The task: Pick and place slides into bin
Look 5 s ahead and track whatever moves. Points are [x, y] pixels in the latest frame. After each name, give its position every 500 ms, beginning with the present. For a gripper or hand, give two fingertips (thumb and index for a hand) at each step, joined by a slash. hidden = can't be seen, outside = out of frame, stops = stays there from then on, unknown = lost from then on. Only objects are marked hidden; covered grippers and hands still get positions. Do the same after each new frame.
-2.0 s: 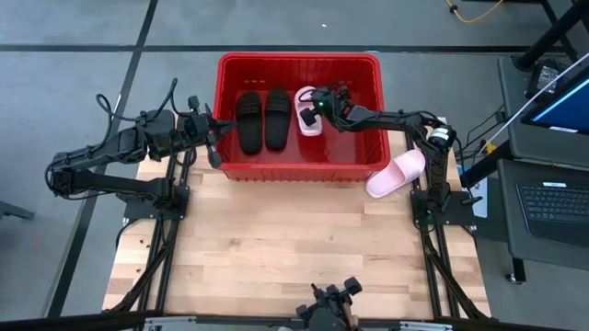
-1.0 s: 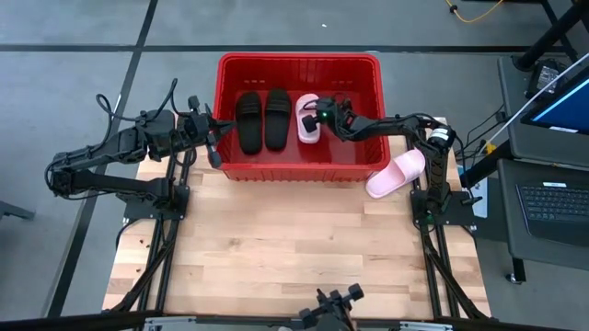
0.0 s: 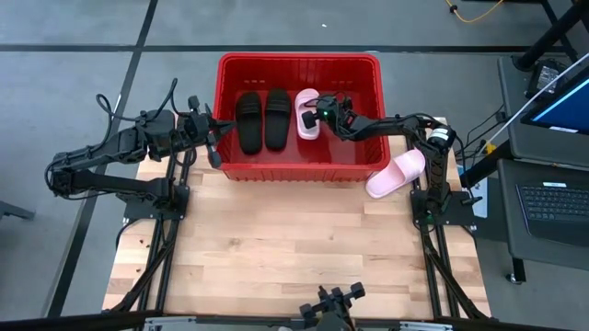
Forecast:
robot's left gripper: [237, 122]/[237, 123] [237, 123]/[237, 123] [237, 123]/[237, 123] [237, 123]/[237, 123] [237, 123]/[237, 123] [237, 123]/[237, 123] [239, 127]/[239, 128] [239, 127]/[239, 128] [239, 130]/[239, 130] [242, 141]/[242, 141] [242, 146]/[242, 147]
robot's right gripper: [320, 102]/[321, 102] [318, 102]/[319, 102] [319, 102]/[320, 101] [318, 102]/[321, 101] [317, 102]/[321, 101] [314, 104]/[321, 101] [313, 109]/[321, 106] [314, 110]/[321, 106] [316, 113]/[319, 110] [300, 108]/[300, 108] [321, 144]/[321, 144]

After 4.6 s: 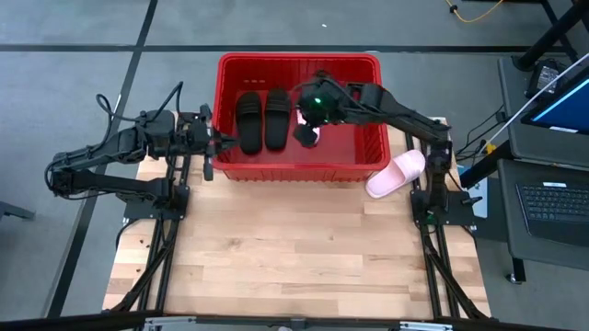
robot's left gripper: [242, 141]/[242, 141] [242, 146]/[242, 147] [242, 146]/[242, 147] [250, 147]/[250, 147] [255, 145]/[256, 145] [256, 145]/[256, 145] [256, 142]/[257, 143] [257, 140]/[257, 140] [258, 135]/[258, 135] stops
robot's right gripper: [302, 113]/[302, 113] [326, 155]/[326, 155] [341, 177]/[342, 177] [378, 171]/[378, 171] [396, 175]/[396, 175] [399, 184]/[400, 184] [400, 183]/[403, 181] [396, 181]/[404, 177] [397, 180]/[405, 176] [395, 178]/[403, 174] [393, 185]/[400, 181]

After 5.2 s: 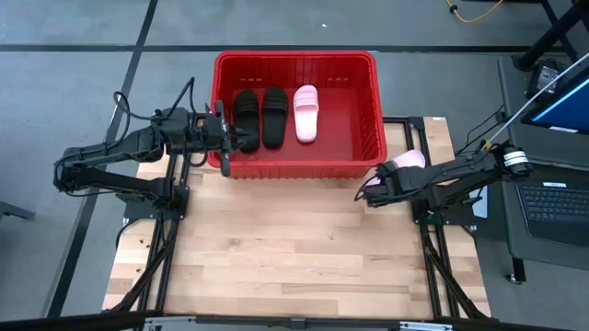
pink slide sandal: [396, 174] [396, 174] [396, 174] [396, 174] [396, 175] [391, 181] [386, 187] hidden [346, 222] [326, 214] [299, 196]
robot's right gripper: [387, 187]/[395, 182] [371, 197]/[378, 192] [369, 199]/[375, 194] [368, 201]/[374, 195] [368, 198]/[375, 193] [372, 196]/[373, 195] [365, 207]/[366, 206] [356, 216]/[356, 216] [334, 223]/[335, 223] [320, 220]/[320, 220] [299, 224]/[300, 224]

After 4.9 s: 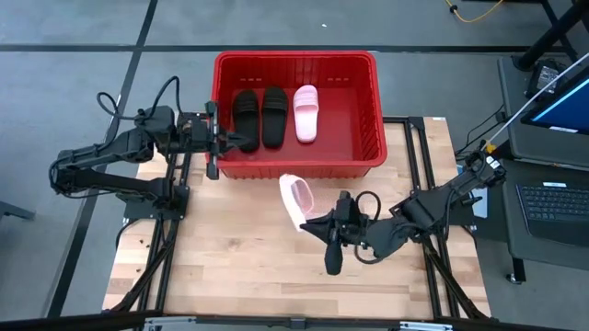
pink slide sandal: [297, 203] [308, 165] [321, 132] [329, 109] [325, 100] [333, 97] [341, 94] [346, 97] [340, 105] [336, 109] [335, 110]
robot's left gripper: [250, 139]/[250, 139] [243, 137]/[243, 137] [241, 136]/[241, 136] [241, 136]/[241, 136] [242, 136]/[242, 136] [247, 137]/[247, 137] [253, 126]/[253, 127] stops
robot's right gripper: [302, 225]/[302, 224] [303, 199]/[303, 199] [309, 164]/[309, 164] [313, 141]/[313, 141] [318, 135]/[318, 134] [330, 134]/[330, 134] [342, 124]/[342, 124] [350, 124]/[350, 123] [344, 126]/[344, 125] [340, 123]/[340, 123] [339, 121]/[338, 120]

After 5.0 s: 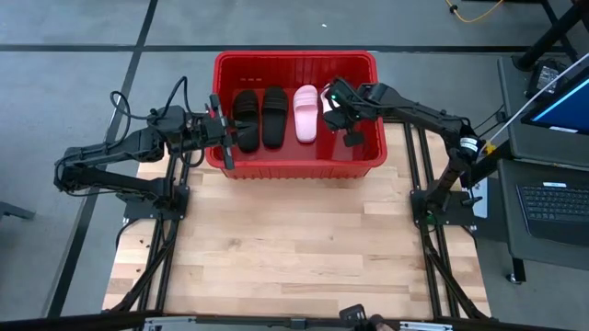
operator's hand: [375, 329]/[379, 325] [374, 328]/[377, 318] [369, 326]/[372, 313] [367, 325]/[370, 312] [369, 326]/[372, 313] [369, 326]/[373, 313] [368, 325]/[371, 312] [366, 324]/[369, 310] [375, 327]/[377, 314] outside outside
robot's left gripper: [258, 125]/[258, 125] [258, 125]/[258, 125] [257, 123]/[257, 123] [257, 123]/[257, 123] [257, 123]/[257, 123] [257, 123]/[257, 123] [258, 124]/[258, 125] [258, 125]/[258, 125] [258, 128]/[258, 128] [258, 129]/[258, 129] [230, 129]/[230, 129]
robot's right gripper: [339, 121]/[338, 120] [337, 117]/[337, 117] [335, 121]/[335, 121] [335, 123]/[334, 122] [336, 126]/[336, 126] [337, 134]/[337, 134] [335, 133]/[335, 133] [334, 135]/[334, 132] [340, 134]/[340, 128] [334, 129]/[335, 126] [323, 114]/[323, 113]

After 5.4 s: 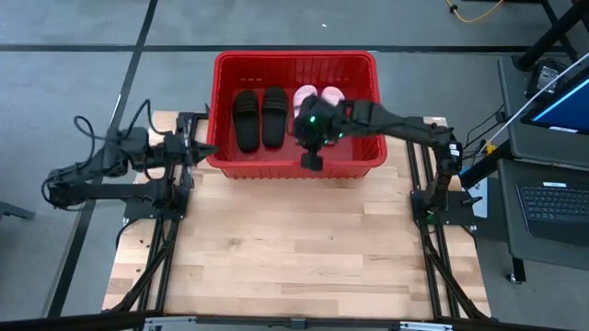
robot's left gripper: [220, 147]/[220, 147] [198, 145]/[198, 145] [216, 155]/[216, 155] [224, 160]/[224, 160] [227, 165]/[227, 165] [229, 175]/[229, 175] stops
robot's right gripper: [298, 142]/[298, 142] [285, 153]/[285, 153] [276, 162]/[276, 162] [298, 163]/[298, 163] [357, 152]/[357, 152] [400, 150]/[400, 150] [408, 165]/[408, 165] [412, 185]/[412, 185] [409, 189]/[409, 189] [411, 187]/[411, 187] [384, 195]/[384, 194]

